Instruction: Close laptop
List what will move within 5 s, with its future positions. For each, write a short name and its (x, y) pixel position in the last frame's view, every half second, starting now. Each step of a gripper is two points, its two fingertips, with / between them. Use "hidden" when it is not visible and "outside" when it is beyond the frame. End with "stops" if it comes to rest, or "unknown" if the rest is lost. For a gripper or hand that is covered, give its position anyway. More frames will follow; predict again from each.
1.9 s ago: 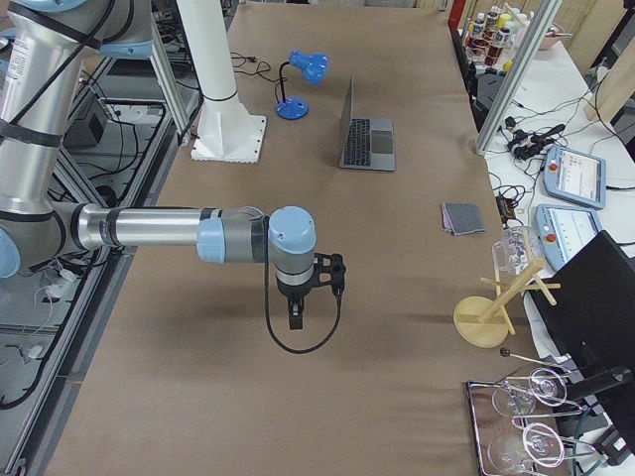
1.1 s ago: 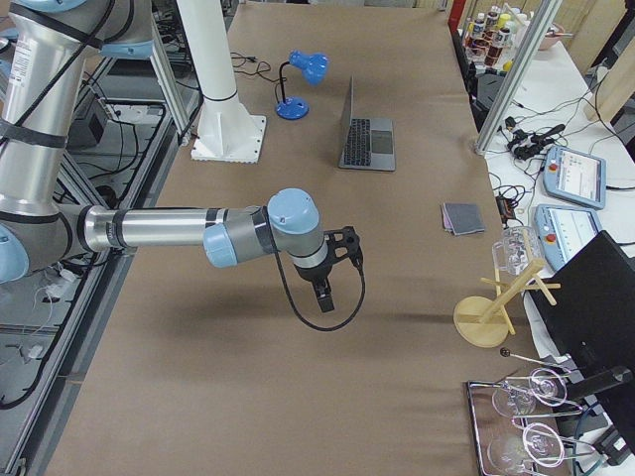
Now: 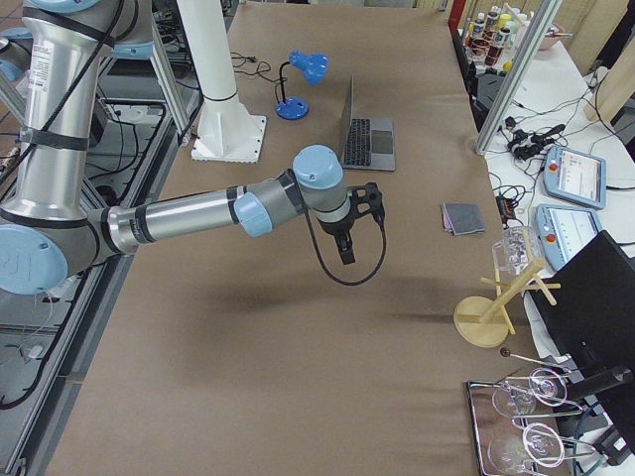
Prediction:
left gripper: (349, 264)/(348, 261) (339, 229)/(336, 227) (329, 195)/(325, 192) (320, 161)/(314, 159) (315, 143)/(310, 141) (311, 126)/(307, 124) (319, 125)/(315, 123) (327, 124)/(323, 122) (338, 124)/(334, 122) (349, 123)/(346, 122) (360, 124)/(357, 123)
right gripper: outside outside outside (352, 35)/(356, 35) (345, 49)/(349, 49) (338, 62)/(341, 62) (339, 70)/(342, 70) (339, 78)/(342, 78) (344, 82)/(347, 82) (351, 85)/(354, 85) (359, 88)/(362, 88)

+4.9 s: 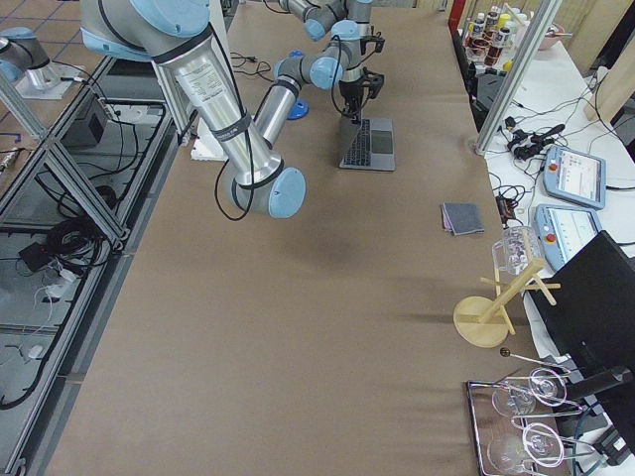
left gripper: (358, 123)/(354, 122) (367, 126)/(363, 124) (375, 130)/(372, 128) (383, 136)/(379, 134) (391, 142)/(387, 140) (392, 147)/(388, 145) (393, 151)/(389, 149) (396, 150)/(393, 148) (399, 150)/(396, 148) (392, 174)/(389, 172) (368, 238)/(366, 236)
right gripper: (356, 87)/(359, 87) (366, 91)/(369, 91) (374, 96)/(377, 96) (381, 101)/(384, 101) (388, 107)/(391, 107) (388, 113)/(391, 113) (387, 117)/(390, 117) (388, 106)/(391, 106) (388, 95)/(391, 95) (389, 88)/(392, 88) outside

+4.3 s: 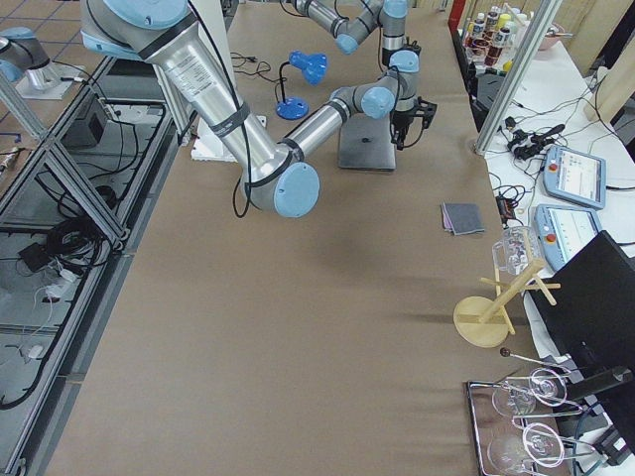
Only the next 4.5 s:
left gripper: (401, 150)/(398, 148) (377, 214)/(375, 212) (352, 279)/(351, 276) (330, 320)/(330, 317) (310, 337)/(310, 334) (290, 354)/(290, 351) stops

